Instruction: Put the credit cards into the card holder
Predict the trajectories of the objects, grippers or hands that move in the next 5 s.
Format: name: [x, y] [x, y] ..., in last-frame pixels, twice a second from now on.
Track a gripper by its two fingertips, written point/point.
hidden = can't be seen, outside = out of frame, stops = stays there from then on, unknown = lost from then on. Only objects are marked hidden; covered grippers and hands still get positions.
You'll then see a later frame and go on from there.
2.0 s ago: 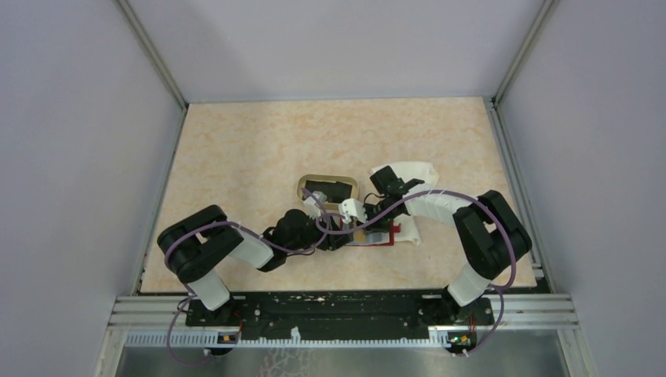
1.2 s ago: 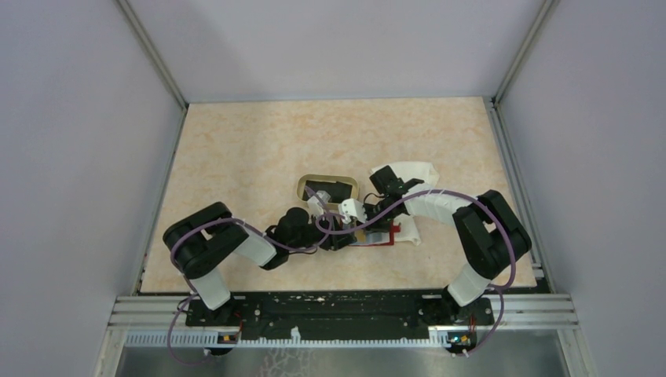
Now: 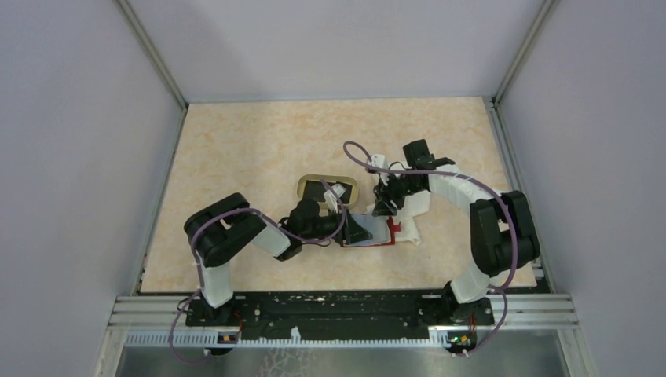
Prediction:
red card holder: [367, 230] [367, 230] [367, 230] [367, 230] [367, 230] [367, 230] [354, 232] [348, 232] stops
white cloth: [407, 201] [407, 201] [407, 201] [407, 201] [407, 201] [407, 201] [400, 205] [396, 206] [396, 204] [408, 197] [422, 190]
robot's left gripper: [367, 234]/[372, 236] [360, 235]/[366, 238] [356, 230]/[362, 234] [354, 234]/[360, 237] [345, 235]/[351, 239] [334, 237]/[342, 240] [330, 243]/[338, 245] [328, 236]/[336, 238] [339, 234]/[345, 235] [341, 240]/[346, 241] [328, 216]/[346, 226]
robot's right gripper: [372, 214]/[375, 205] [373, 219]/[376, 211] [375, 224]/[378, 216] [365, 231]/[366, 226] [376, 221]/[377, 213] [385, 228]/[387, 221] [374, 227]/[375, 222] [375, 223]/[376, 216] [385, 217]/[388, 211] [413, 194]/[417, 189] [405, 181]/[420, 160]

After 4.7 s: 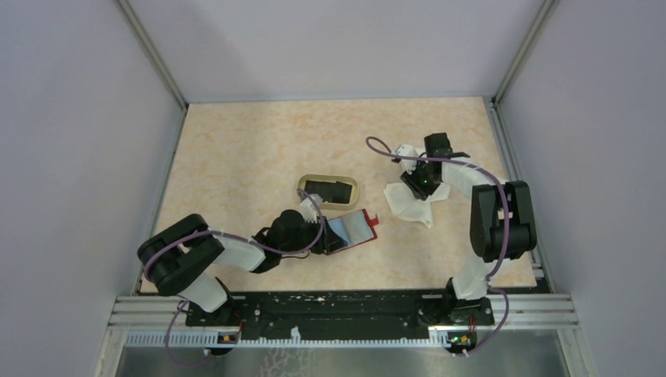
beige oval tray: [328, 192] [328, 192] [328, 192] [328, 192] [330, 192] [339, 197] [341, 199] [342, 199] [348, 197] stops
black credit card: [334, 193] [334, 193] [334, 193] [334, 193] [338, 193] [346, 199] [348, 199] [348, 198] [347, 192] [342, 192] [337, 193]
black credit card: [322, 192] [322, 192] [322, 192] [322, 192] [323, 192] [330, 197] [332, 198] [333, 198] [337, 197] hidden hidden
robot's left gripper: [341, 242]/[347, 243] [315, 193]/[335, 202] [327, 187]/[343, 189] [330, 187]/[346, 187] [336, 190]/[350, 189] [349, 194]/[359, 192] [357, 200]/[364, 197] [360, 196]/[361, 196] [349, 186]/[349, 186] [338, 197]/[338, 197] [336, 192]/[336, 192]
robot's right gripper: [416, 196]/[421, 190] [384, 176]/[398, 149] [380, 191]/[393, 168] [383, 191]/[396, 169] [384, 193]/[397, 170] [384, 193]/[397, 170] [384, 193]/[397, 170] [384, 192]/[397, 170] [382, 194]/[394, 170] [359, 209]/[367, 188] [341, 210]/[348, 196]

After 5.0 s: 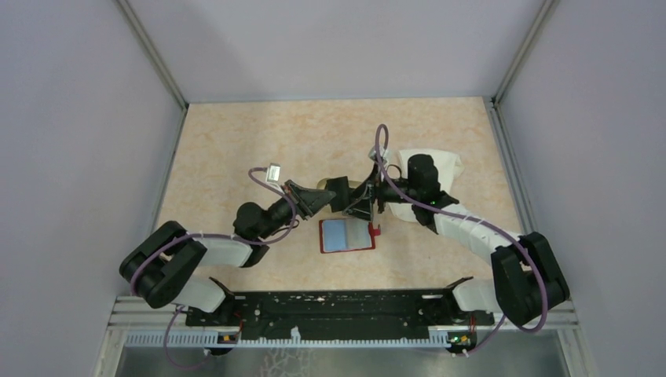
beige oval tray: [347, 195] [346, 194] [346, 194] [346, 194] [346, 194] [345, 193] [345, 193] [341, 181] [339, 172] stops
black credit card: [337, 193] [338, 199] [339, 205] [340, 213] [341, 221] [335, 232] [328, 243] [329, 238] [331, 234] stops
black credit card: hidden hidden [339, 195] [339, 195] [338, 195] [338, 193] [337, 192] [333, 181] [332, 174] stops
robot's left gripper: [335, 192]/[335, 192] [338, 191]/[341, 195] [339, 203]/[342, 215] [341, 214]/[343, 218] [341, 217]/[341, 217] [324, 233]/[324, 233] [322, 239]/[322, 239] [328, 238]/[328, 238] [328, 221]/[328, 221] [331, 230]/[331, 230] [332, 226]/[332, 226]
robot's right gripper: [342, 210]/[349, 195] [342, 203]/[342, 203] [343, 215]/[343, 215] [342, 225]/[342, 225] [343, 228]/[343, 224] [352, 213]/[352, 213] [355, 216]/[355, 216] [343, 184]/[343, 184] [358, 216]/[358, 211] [358, 247]/[357, 242] [363, 241]/[361, 236]

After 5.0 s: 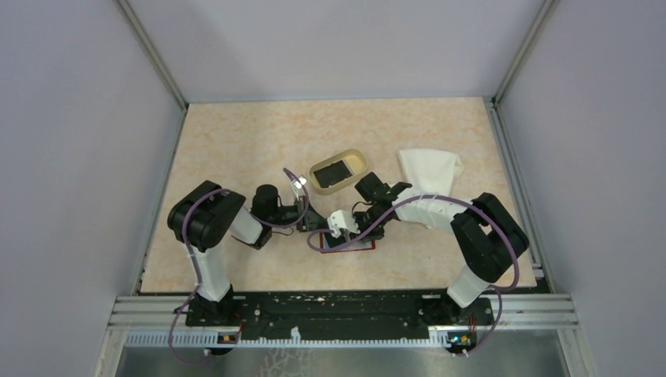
robot's left gripper: [332, 226]/[332, 226] [335, 227]/[335, 227] [337, 229]/[337, 229] [340, 232]/[340, 232] [342, 231]/[342, 231] [345, 230]/[345, 230] stops
robot's right gripper: [363, 241]/[361, 236] [363, 241]/[361, 237] [363, 241]/[361, 237] [363, 241]/[361, 237] [363, 241]/[362, 236] [363, 241]/[362, 236] [355, 238]/[354, 234] [330, 237]/[330, 236] [333, 233]/[333, 232] [336, 232]/[336, 231] [341, 233]/[341, 232]

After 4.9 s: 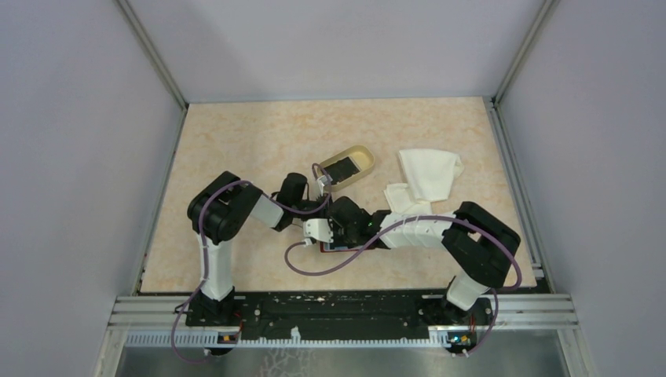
robot's left gripper: [348, 230]/[349, 229] [345, 228]/[347, 227] [339, 228]/[341, 227] [326, 223]/[328, 223] [293, 190]/[310, 199] [288, 199]/[305, 203] [291, 196]/[304, 196] [299, 185]/[312, 174] [300, 188]/[315, 174] [302, 190]/[319, 177] [310, 156]/[333, 156]
robot's right gripper: [341, 232]/[341, 232] [345, 232]/[345, 232] [349, 229]/[349, 229] [353, 228]/[353, 228] [374, 181]/[381, 163] [354, 179]/[364, 153] [348, 185]/[356, 161] [335, 168]/[345, 149] [340, 171]/[354, 154] stops

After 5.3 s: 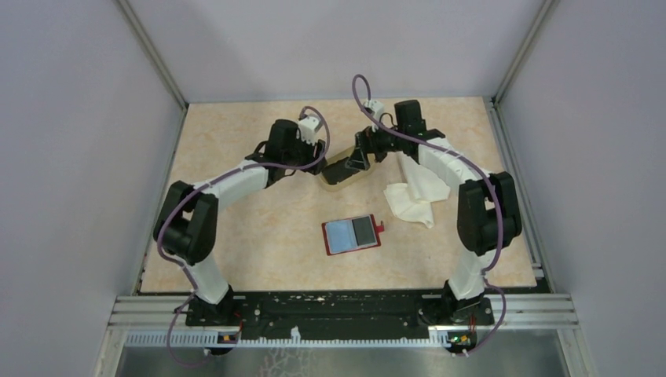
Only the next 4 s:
beige oval tray: [346, 168] [346, 168] [346, 170] [345, 185] stops
black credit card: [339, 171] [340, 171] [340, 174] [339, 189] stops
robot's left gripper: [313, 157]/[327, 164] [322, 157]/[328, 161] [323, 166]/[324, 166] [319, 183]/[319, 183] stops
robot's right gripper: [346, 165]/[359, 152] [347, 165]/[360, 153] [347, 165]/[359, 154] [346, 177]/[357, 171] [341, 188]/[356, 181] [340, 189]/[354, 181] [339, 183]/[347, 181] [340, 181]/[343, 180] [336, 189]/[341, 187]

